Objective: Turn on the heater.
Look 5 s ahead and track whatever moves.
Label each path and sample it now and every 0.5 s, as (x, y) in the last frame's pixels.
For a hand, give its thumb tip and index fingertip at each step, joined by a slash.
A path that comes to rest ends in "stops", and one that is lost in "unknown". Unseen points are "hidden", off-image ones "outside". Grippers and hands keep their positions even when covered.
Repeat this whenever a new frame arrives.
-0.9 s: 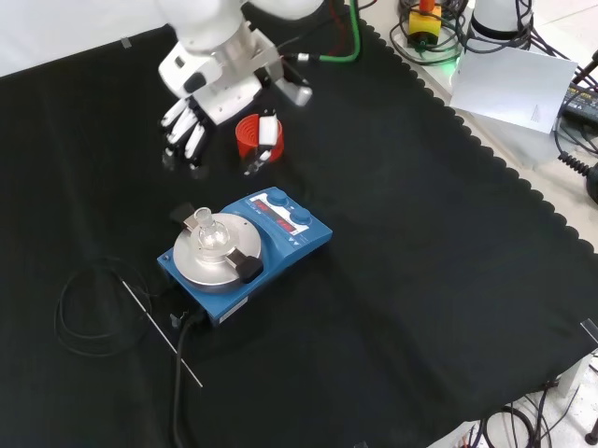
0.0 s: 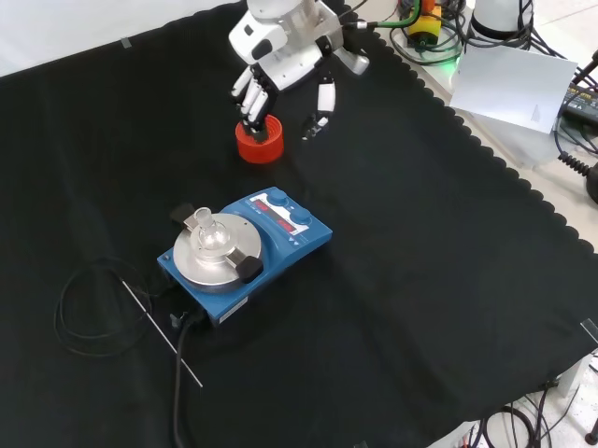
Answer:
five-fingered robot hand: (306, 136)/(261, 136) (317, 143)/(276, 146) (338, 161)/(293, 178) (341, 170)/(297, 191) (342, 176)/(298, 200) (341, 181)/(300, 208) stops

